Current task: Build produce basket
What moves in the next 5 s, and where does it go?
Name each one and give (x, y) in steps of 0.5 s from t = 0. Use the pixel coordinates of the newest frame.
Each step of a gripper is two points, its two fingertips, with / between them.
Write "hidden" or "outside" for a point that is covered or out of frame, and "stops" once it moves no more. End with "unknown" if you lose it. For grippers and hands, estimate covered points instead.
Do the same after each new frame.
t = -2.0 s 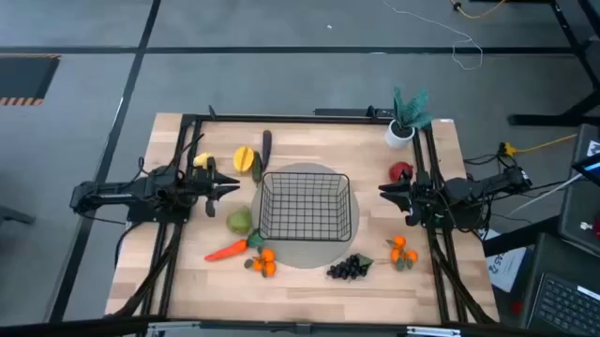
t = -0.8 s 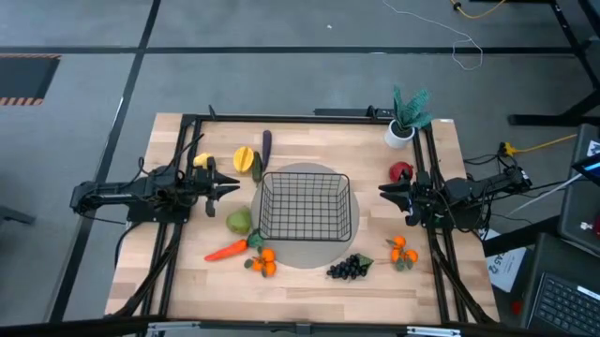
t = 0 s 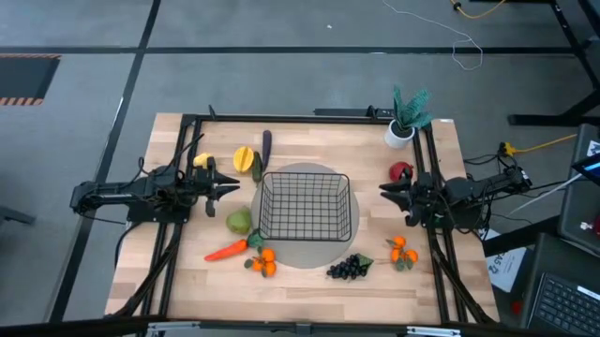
robot's right gripper: (381, 193)/(381, 186) (418, 169)/(417, 160) (416, 169)/(415, 162) (392, 223)/(390, 217) (402, 249)/(405, 243) (404, 264)/(408, 257) (403, 264)/(406, 258) (406, 259)/(410, 252) (401, 257)/(405, 250) (394, 249)/(399, 243) (398, 253)/(403, 247)

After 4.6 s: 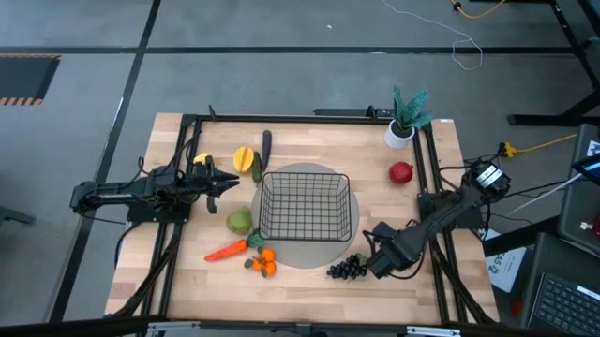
cluster of oranges with leaves: hidden hidden hidden hidden (404, 247) (392, 213) (365, 174) (366, 142) (390, 111) (395, 97) (370, 109)
robot's right gripper: (395, 250)/(401, 244) (398, 253)/(403, 247) (401, 251)/(401, 250) (401, 251)/(401, 250) (405, 246)/(405, 246) (402, 221)/(402, 221) (364, 182)/(364, 182) (356, 160)/(356, 160) (403, 106)/(403, 106) (399, 120)/(399, 120) (381, 93)/(381, 93)

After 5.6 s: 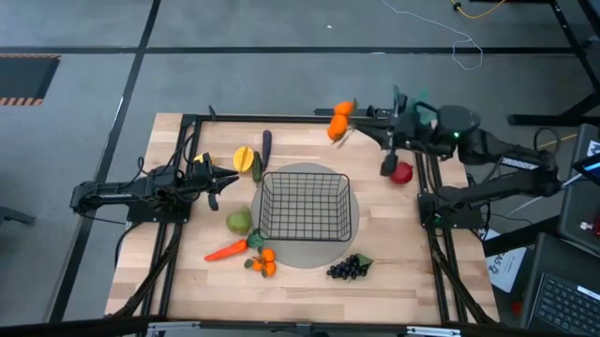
cluster of oranges with leaves: (342, 122) (348, 154) (352, 186) (348, 192) (335, 172) (330, 196) (325, 226) stops
robot's right gripper: (358, 127)/(358, 127) (369, 156)/(369, 156) (372, 193)/(372, 193) (357, 193)/(357, 193) (349, 187)/(349, 187) (345, 191)/(344, 187) (340, 193)/(338, 183) (353, 222)/(347, 214) (370, 268)/(361, 263) (358, 258)/(359, 255) (361, 257)/(363, 252)

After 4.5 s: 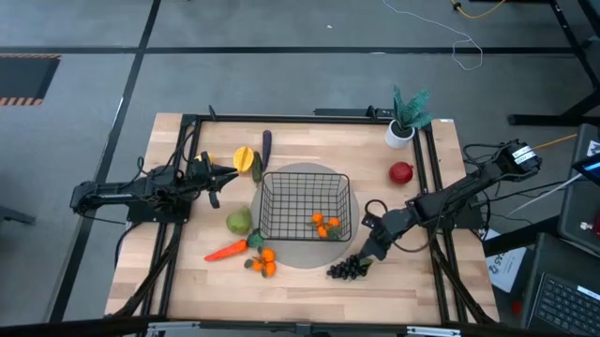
bunch of dark grapes: (350, 268) (350, 268) (350, 268) (350, 268) (350, 268) (350, 268) (350, 268) (346, 268) (344, 267) (334, 261) (330, 252)
robot's right gripper: (358, 258)/(360, 254) (362, 257)/(363, 253) (368, 262)/(369, 257) (369, 263)/(369, 257) (368, 262)/(369, 256) (369, 263)/(369, 257) (370, 266)/(370, 259) (365, 268)/(365, 263) (363, 264)/(363, 264) (351, 266)/(351, 266) (347, 266)/(347, 266)

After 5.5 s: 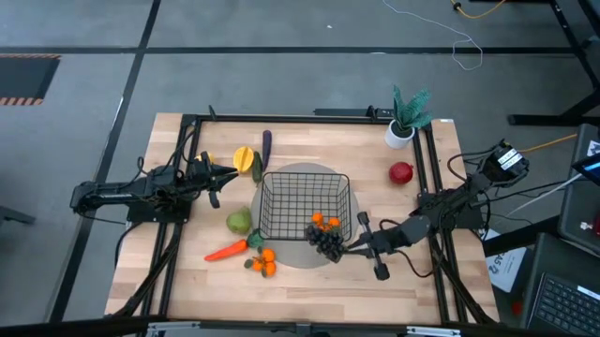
bunch of dark grapes: (325, 242) (325, 225) (316, 215) (309, 213) (309, 213) (309, 213) (308, 211) (307, 204) (307, 208) (314, 219) (317, 224)
robot's right gripper: (342, 253)/(342, 253) (335, 227)/(335, 227) (319, 231)/(319, 231) (316, 225)/(316, 225) (316, 225)/(316, 225) (316, 225)/(316, 224) (316, 224)/(316, 223) (314, 218)/(314, 217) (314, 221)/(314, 220) stops

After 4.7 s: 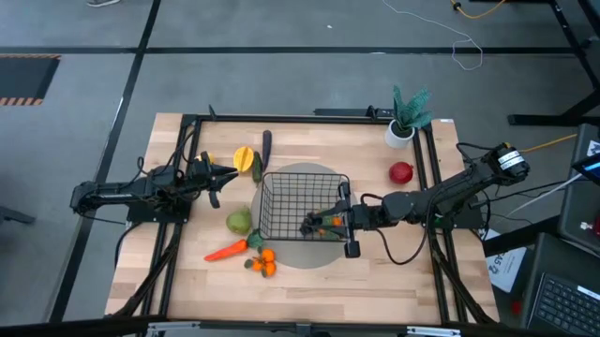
robot's left gripper: (237, 170)/(238, 174) (237, 170)/(238, 173) (233, 167)/(233, 170) (242, 161)/(243, 164) (235, 142)/(238, 143) (238, 141)/(241, 143) (236, 138)/(240, 140) (239, 145)/(243, 146) (242, 156)/(246, 157) (242, 160)/(246, 162) (243, 157)/(243, 157)
robot's right gripper: (315, 225)/(314, 216) (315, 226)/(314, 216) (341, 222)/(339, 212) (347, 229)/(345, 220) (361, 223)/(359, 214) (368, 220)/(367, 212) stops

